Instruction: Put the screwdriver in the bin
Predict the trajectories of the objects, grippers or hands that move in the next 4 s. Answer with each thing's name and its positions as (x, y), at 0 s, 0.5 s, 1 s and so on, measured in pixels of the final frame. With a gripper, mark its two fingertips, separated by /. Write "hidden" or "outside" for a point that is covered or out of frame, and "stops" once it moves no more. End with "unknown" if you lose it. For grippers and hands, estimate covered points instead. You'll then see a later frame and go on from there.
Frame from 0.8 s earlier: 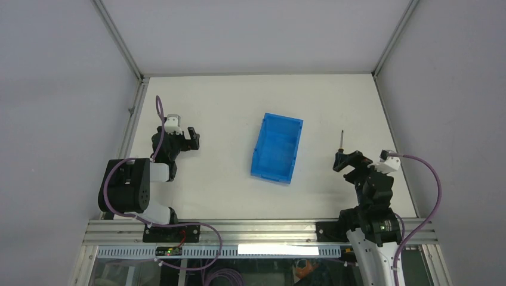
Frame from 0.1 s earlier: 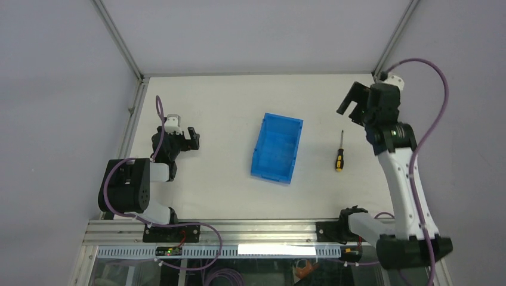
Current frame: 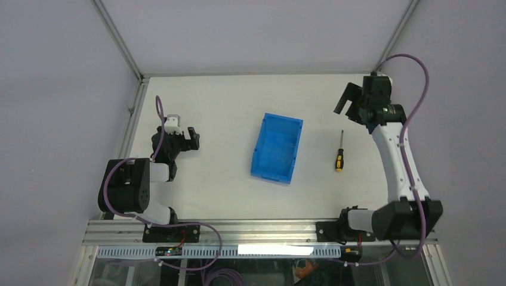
black and yellow screwdriver: (340, 152) (340, 152) (343, 139) (321, 129) (287, 135) (273, 149) stops
robot's right gripper: (340, 109)/(363, 120) (328, 158)/(344, 164) (339, 155)/(342, 156) (333, 133)/(337, 135) (275, 142)/(279, 142) (271, 156)/(275, 156) (270, 154)/(279, 155) (273, 129)/(298, 129) (311, 143)/(335, 146)

